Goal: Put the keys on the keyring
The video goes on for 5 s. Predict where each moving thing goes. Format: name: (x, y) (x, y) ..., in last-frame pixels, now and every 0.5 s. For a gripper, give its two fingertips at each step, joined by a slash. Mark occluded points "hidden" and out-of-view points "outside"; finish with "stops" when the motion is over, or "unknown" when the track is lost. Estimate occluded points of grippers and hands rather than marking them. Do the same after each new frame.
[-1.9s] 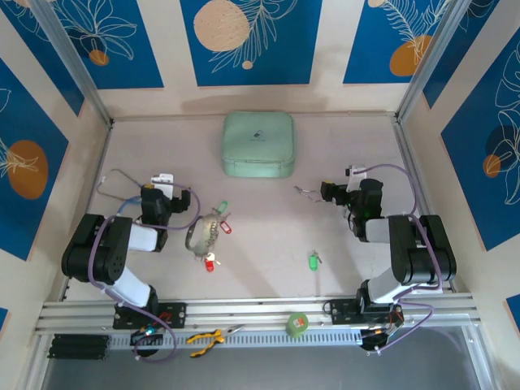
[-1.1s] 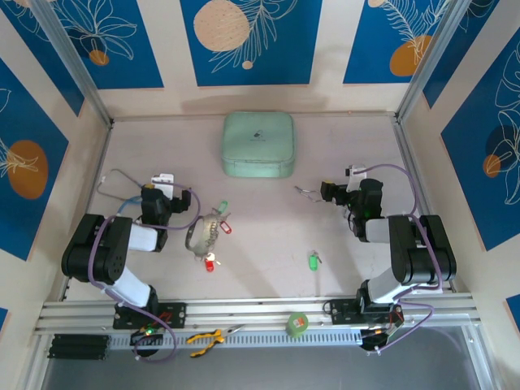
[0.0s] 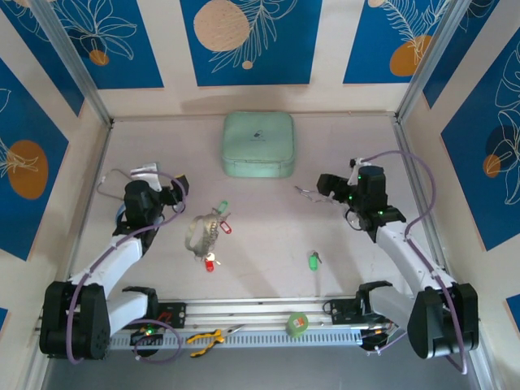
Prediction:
metal keyring plate with tagged keys: (206, 236) (206, 236) (206, 236) (206, 236) (206, 236) (207, 236) (208, 236) (211, 232) (211, 230) (215, 227) (222, 222)
robot's left gripper: (157, 180)/(181, 176) (185, 177)/(202, 188) (190, 230)/(193, 244) (197, 238)/(198, 246) (204, 237)/(204, 244) (206, 244)/(206, 247) (207, 243)/(207, 247) (209, 241)/(209, 241) (208, 238)/(208, 238) (216, 234)/(216, 235) (222, 227)/(222, 227)
robot's right gripper: (324, 179)/(346, 184) (301, 197)/(325, 199) (305, 191)/(327, 193) (308, 193)/(330, 196) (309, 195)/(330, 198) (309, 195)/(330, 199) (310, 196)/(331, 200) (310, 196)/(331, 200) (307, 198)/(329, 201) (297, 206)/(317, 206) (296, 207)/(315, 206)

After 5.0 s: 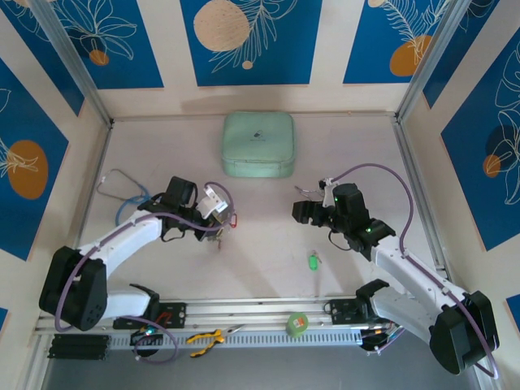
metal keyring plate with tagged keys: (222, 222) (225, 218) (230, 221) (235, 224) (234, 226) (234, 225) (236, 226) (245, 231) (254, 236) (264, 249) (263, 248)
robot's left gripper: (222, 227)/(222, 227) (223, 213)/(223, 213) (226, 211)/(226, 211) (231, 215)/(231, 215) (229, 216)/(229, 216) (228, 216)/(228, 216) (227, 218)/(227, 217) (204, 214)/(218, 203) (218, 213)/(233, 230) (251, 230)/(256, 245) (261, 242)/(261, 243)
robot's right gripper: (296, 207)/(315, 206) (285, 212)/(303, 209) (268, 217)/(279, 214) (256, 231)/(262, 222) (247, 227)/(252, 218) (243, 225)/(247, 217) (243, 219)/(243, 219) (245, 222)/(246, 222) (259, 218)/(259, 218) (265, 230)/(265, 230) (263, 231)/(263, 231)

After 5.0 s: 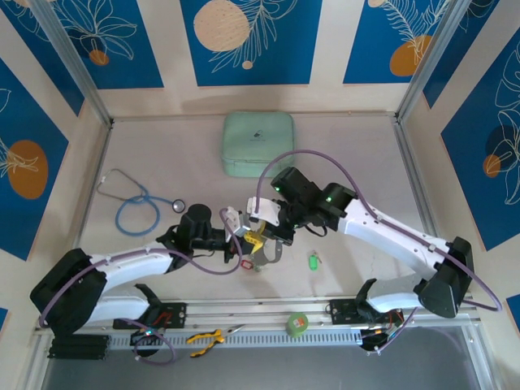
metal keyring plate with tagged keys: (263, 248) (264, 253) (261, 258) (263, 267) (259, 262) (260, 232) (262, 203) (263, 180) (265, 182) (272, 191) (274, 193)
robot's left gripper: (261, 242)/(261, 243) (261, 247)/(261, 249) (261, 253)/(260, 254) (261, 263)/(260, 264) (261, 258)/(261, 259) (260, 232)/(260, 233) (267, 196)/(267, 197) (264, 186)/(264, 186) (261, 186)/(262, 187) (268, 194)/(269, 195) (270, 198)/(271, 199)
robot's right gripper: (263, 231)/(263, 231) (279, 233)/(279, 223) (275, 250)/(274, 240) (269, 260)/(267, 250) (270, 253)/(268, 240) (291, 219)/(299, 204) (287, 180)/(299, 182) (290, 185)/(301, 197) (288, 196)/(296, 195) (280, 218)/(285, 205) (274, 219)/(277, 209)

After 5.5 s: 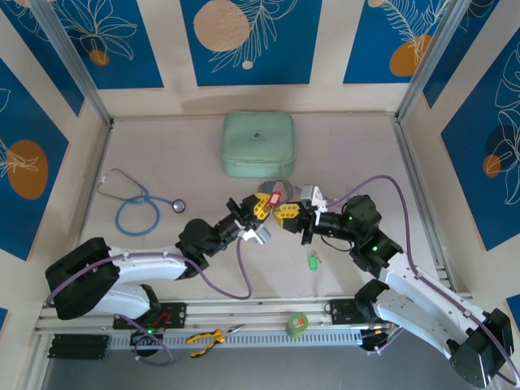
metal keyring plate with tagged keys: (274, 194) (260, 200) (247, 207) (246, 216) (250, 227) (253, 237) (253, 240) stops
robot's left gripper: (270, 197)/(271, 198) (254, 199)/(265, 216) (202, 187)/(231, 206) (171, 185)/(203, 194) (196, 188)/(215, 201) (235, 215)/(240, 230) (248, 228)/(249, 237) (250, 232)/(250, 233) (248, 227)/(248, 228) (248, 232)/(248, 233) (248, 232)/(248, 233)
robot's right gripper: (275, 212)/(275, 211) (278, 199)/(278, 198) (258, 196)/(258, 196) (262, 202)/(262, 202) (260, 212)/(260, 212) (260, 227)/(260, 227) (255, 232)/(255, 232) (254, 233)/(254, 233) (261, 235)/(260, 225) (258, 235)/(257, 226) (254, 232)/(254, 232)

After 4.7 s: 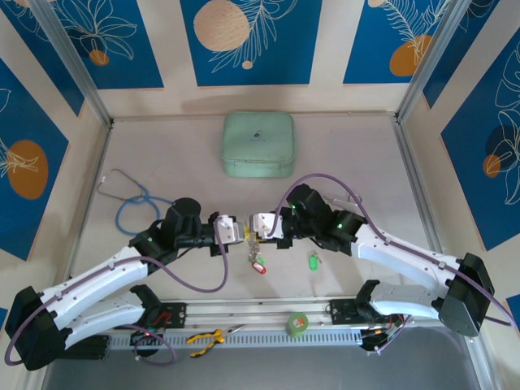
robot's right gripper: (256, 234)/(256, 227) (255, 231)/(255, 230) (257, 233)/(257, 233) (254, 233)/(254, 233) (254, 236)/(254, 235) (255, 241)/(254, 233) (256, 238)/(256, 231) (256, 234)/(256, 233) (254, 235)/(254, 234) (261, 234)/(263, 219) (297, 217)/(308, 215)

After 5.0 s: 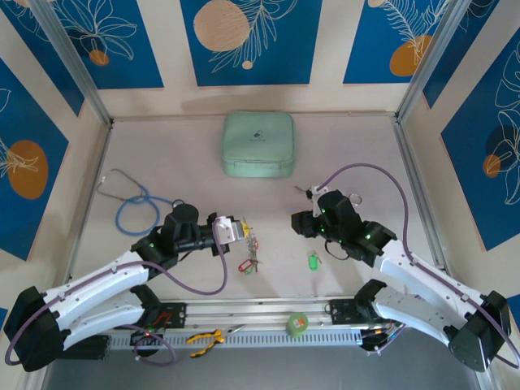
key with green tag: (314, 261) (314, 261) (314, 261) (314, 261) (308, 254) (300, 248) (290, 245) (285, 243) stops
robot's right gripper: (295, 216)/(305, 214) (315, 244)/(328, 246) (310, 247)/(321, 249) (312, 252)/(317, 252) (315, 251)/(315, 251) (299, 241)/(299, 241) (288, 239)/(288, 239) (284, 237)/(284, 237) stops

